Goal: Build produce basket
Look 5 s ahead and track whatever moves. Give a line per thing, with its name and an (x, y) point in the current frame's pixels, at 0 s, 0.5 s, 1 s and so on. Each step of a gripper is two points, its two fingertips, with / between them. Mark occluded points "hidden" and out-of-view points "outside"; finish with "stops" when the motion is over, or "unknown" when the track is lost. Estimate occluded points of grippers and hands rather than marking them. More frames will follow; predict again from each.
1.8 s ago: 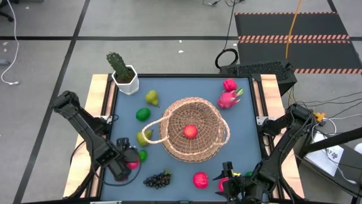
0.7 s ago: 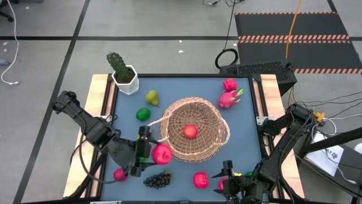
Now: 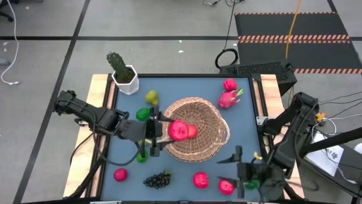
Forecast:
red pomegranate: (178, 130) (186, 126) (194, 130) (195, 129) (195, 129) (195, 129) (196, 131) (199, 136) (202, 141) stops
robot's left gripper: (176, 121)/(177, 140) (184, 117)/(185, 135) (193, 124)/(196, 140) (191, 121)/(194, 136) (193, 121)/(196, 136) (193, 123)/(195, 138) (193, 123)/(195, 137) (196, 124)/(198, 140) (192, 122)/(195, 140) (176, 121)/(180, 139) (172, 128)/(175, 141)
robot's right gripper: (217, 175)/(217, 162) (224, 154)/(225, 144) (224, 152)/(225, 142) (224, 152)/(226, 142) (224, 151)/(226, 142) (224, 151)/(226, 142) (224, 151)/(226, 142) (224, 151)/(226, 142) (224, 151)/(225, 142) (225, 159)/(226, 150) (220, 188)/(219, 178)

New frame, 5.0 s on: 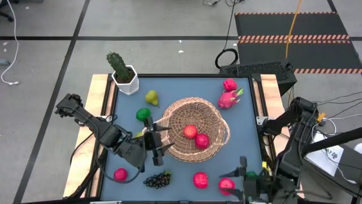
robot's left gripper: (172, 128)/(175, 141) (171, 134)/(174, 147) (173, 143)/(173, 153) (175, 144)/(175, 153) stops
robot's right gripper: (220, 188)/(219, 178) (215, 196)/(214, 187) (212, 185)/(211, 177) (210, 183)/(209, 176) (209, 182)/(208, 178) (208, 182)/(207, 178) (207, 182)/(206, 177) (208, 182)/(207, 178) (208, 182)/(207, 177) (208, 189)/(207, 184) (206, 188)/(205, 183)

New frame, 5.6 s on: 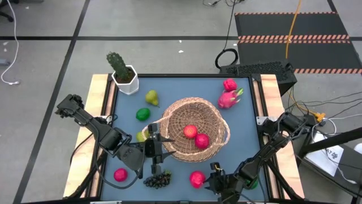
red apple: (197, 179) (195, 177) (194, 177) (193, 176) stops
robot's right gripper: (205, 187)/(204, 183) (203, 183)/(202, 179) (201, 178)/(202, 175) (201, 176)/(201, 176) (201, 176)/(201, 171) (202, 180)/(201, 174) (200, 175)/(200, 170) stops

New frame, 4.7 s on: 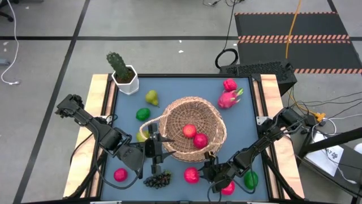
red apple: (191, 175) (191, 175) (192, 176) (192, 176) (194, 173) (196, 160) (194, 140) (192, 122) (192, 114) (195, 111) (197, 111)
robot's right gripper: (199, 175)/(198, 171) (198, 175)/(198, 172) (198, 175)/(198, 175) (198, 176)/(198, 176) (200, 171)/(200, 171) (200, 160)/(200, 159) (196, 140)/(196, 140) (192, 124)/(192, 124) (193, 113)/(193, 113) (193, 115)/(193, 115) (194, 120)/(194, 120)

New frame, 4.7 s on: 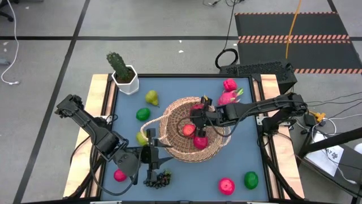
robot's left gripper: (173, 147)/(174, 157) (173, 148)/(173, 158) (158, 155)/(158, 164) (150, 160)/(151, 169) (155, 150)/(157, 158) (160, 159)/(161, 167) (155, 172)/(154, 180) (134, 170)/(136, 182) (121, 166)/(126, 181) (117, 166)/(123, 180) (118, 168)/(123, 182)
robot's right gripper: (193, 116)/(193, 116) (200, 125)/(200, 125) (221, 138)/(221, 137) (229, 155)/(228, 149) (232, 165)/(231, 160) (230, 165)/(229, 160) (228, 167)/(227, 162) stops

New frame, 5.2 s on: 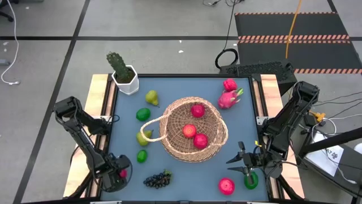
small crimson apple: (120, 173) (123, 174) (133, 175) (153, 166) (166, 143) (173, 142) (180, 142) (186, 142) (187, 135) (189, 129) (189, 127)
robot's left gripper: (116, 167)/(122, 181) (118, 169)/(122, 179) (132, 175)/(135, 186) (158, 159)/(157, 174) (171, 134)/(171, 150) (182, 129)/(183, 146) (191, 134)/(191, 150) (191, 134)/(190, 149) (193, 129)/(191, 140) (194, 121)/(193, 132) (193, 118)/(194, 133)

